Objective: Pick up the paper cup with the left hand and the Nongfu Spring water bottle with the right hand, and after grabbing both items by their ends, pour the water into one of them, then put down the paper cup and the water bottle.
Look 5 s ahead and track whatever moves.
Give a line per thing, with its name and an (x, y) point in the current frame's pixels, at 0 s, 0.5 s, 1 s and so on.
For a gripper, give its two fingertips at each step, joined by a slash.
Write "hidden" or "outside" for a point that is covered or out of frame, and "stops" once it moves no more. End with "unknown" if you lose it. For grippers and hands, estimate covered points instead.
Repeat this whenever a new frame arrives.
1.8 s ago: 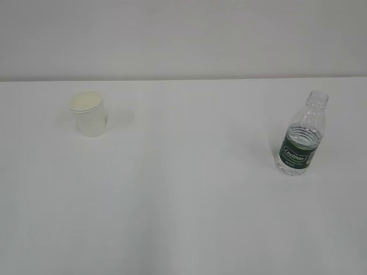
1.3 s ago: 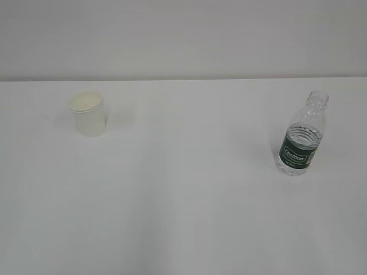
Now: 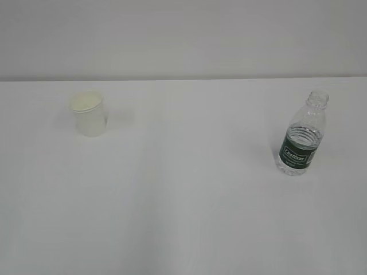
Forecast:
robot's left gripper: outside outside outside outside outside outside outside/(14, 138) (1, 156)/(33, 156) (28, 191)/(55, 199) (3, 167)/(34, 172) (24, 188)/(55, 192)
robot's right gripper: outside outside outside outside outside outside (359, 129)/outside (339, 142)/outside (339, 174)/outside (337, 171)/outside (330, 177)/(366, 170)

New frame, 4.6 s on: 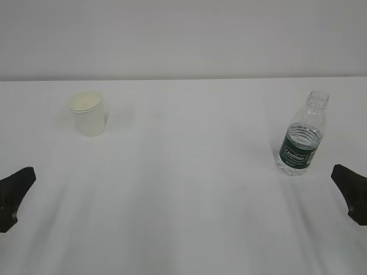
clear water bottle with green label: (302, 136) (302, 136) (302, 136) (302, 136) (302, 136) (302, 136) (303, 136) (303, 135) (303, 133) (301, 129) (303, 124)
robot's left gripper: outside/(30, 171) (27, 182)/(57, 186) (34, 160)/(63, 162) (39, 160)/(68, 163) (41, 160)/(69, 163) (41, 160)/(69, 163) (38, 160)/(67, 163) (37, 160)/(65, 162) stops
robot's right gripper: (335, 172)/outside (331, 180)/outside (329, 182)/(365, 175) (314, 182)/(348, 174) (303, 175)/(334, 169) (292, 166)/(322, 161) (283, 158)/(311, 153) (278, 151)/(306, 146) (277, 149)/(303, 145) (273, 150)/(294, 146) (276, 137)/(298, 132)

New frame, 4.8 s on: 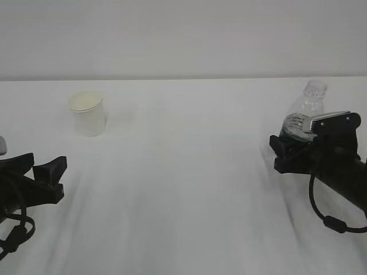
clear water bottle with green label: (300, 126) (307, 122) (314, 118) (311, 121) (311, 121) (311, 121) stops
robot's left gripper: (37, 160)/(63, 162) (34, 160)/(60, 161) (44, 178)/(73, 182) (57, 139)/(86, 140) (48, 126)/(74, 130) (59, 143)/(84, 148) (68, 132)/(92, 136) (74, 128)/(96, 132) (75, 121)/(100, 125) (79, 125)/(103, 129) (81, 115)/(104, 118)
robot's right gripper: (273, 141)/(294, 136) (280, 137)/(303, 131) (282, 135)/(305, 128) (279, 139)/(302, 131) (279, 139)/(302, 131) (279, 139)/(301, 131) stops

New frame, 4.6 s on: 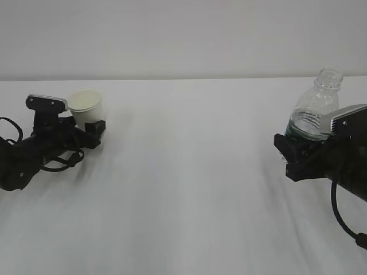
white paper cup: (88, 113) (87, 112) (86, 112) (86, 113) (87, 115) (95, 116) (108, 121) (138, 135) (157, 148) (162, 156) (163, 153)
clear water bottle with green label: (309, 122) (309, 122) (309, 122) (309, 122) (309, 122) (302, 126) (296, 130) (292, 133) (284, 133) (272, 131) (256, 121)
robot's left gripper: (80, 121)/(103, 125) (82, 113)/(105, 116) (84, 113)/(105, 116) (89, 115)/(107, 118) (89, 119)/(107, 123) (95, 115)/(112, 122) (121, 118)/(133, 128) (152, 134)/(161, 147) (172, 153)/(182, 170) (171, 156)/(180, 174) (171, 153)/(181, 171)
robot's right gripper: (277, 140)/(299, 131) (277, 140)/(299, 132) (277, 140)/(299, 131) (277, 139)/(299, 131) (277, 139)/(299, 131) (271, 144)/(293, 134) (264, 149)/(284, 139) (260, 152)/(280, 141) (254, 154)/(272, 142) (246, 156)/(262, 142) (229, 145)/(243, 129)

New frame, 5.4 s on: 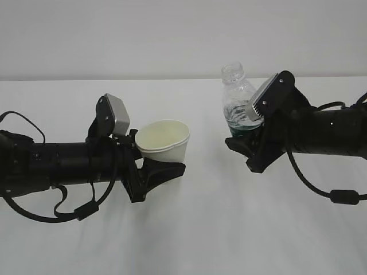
white paper cup: (163, 151) (165, 151) (176, 155) (193, 148) (196, 151) (196, 151) (197, 154) (198, 157) (200, 163) (202, 171) (202, 172)
clear water bottle with green label: (244, 112) (245, 106) (246, 103) (246, 102) (243, 105) (247, 111) (249, 119) (252, 121) (253, 119) (254, 116) (255, 114)
robot's left gripper: (172, 150)/(182, 167) (172, 149)/(182, 166) (189, 157)/(199, 175) (199, 148)/(210, 166) (202, 151)/(214, 169) (202, 150)/(214, 169) (203, 152)/(214, 171) (204, 157)/(215, 177) (211, 158)/(220, 180) (211, 169)/(220, 190) (213, 171)/(221, 192)
robot's right gripper: (229, 142)/(242, 124) (236, 135)/(248, 113) (238, 134)/(250, 112) (236, 134)/(247, 112) (230, 136)/(242, 115) (232, 143)/(246, 123) (236, 145)/(247, 122) (240, 144)/(249, 119) (246, 137)/(254, 111) (246, 131)/(252, 104) (247, 128)/(252, 101)

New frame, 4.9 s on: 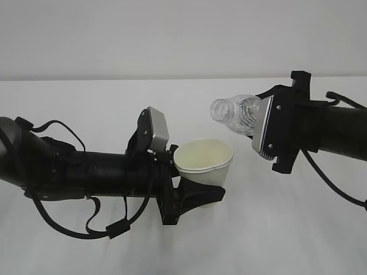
white paper cup: (202, 171) (202, 173) (202, 171) (207, 175) (210, 176) (210, 174) (210, 172) stops
clear water bottle with green label: (255, 115) (256, 111) (256, 111) (256, 110) (256, 109) (256, 108) (256, 108) (255, 107) stops
robot's left gripper: (213, 171)/(221, 192) (212, 171)/(220, 193) (212, 169)/(219, 192) (219, 173)/(227, 197) (221, 173)/(229, 197) (221, 172)/(229, 196) (220, 169)/(229, 192) stops
robot's right gripper: (246, 129)/(251, 102) (250, 122)/(254, 95) (251, 119)/(255, 92) (252, 117)/(255, 89) (253, 114)/(255, 86) (252, 110)/(254, 82) (252, 108)/(253, 81) (253, 106)/(253, 79) stops

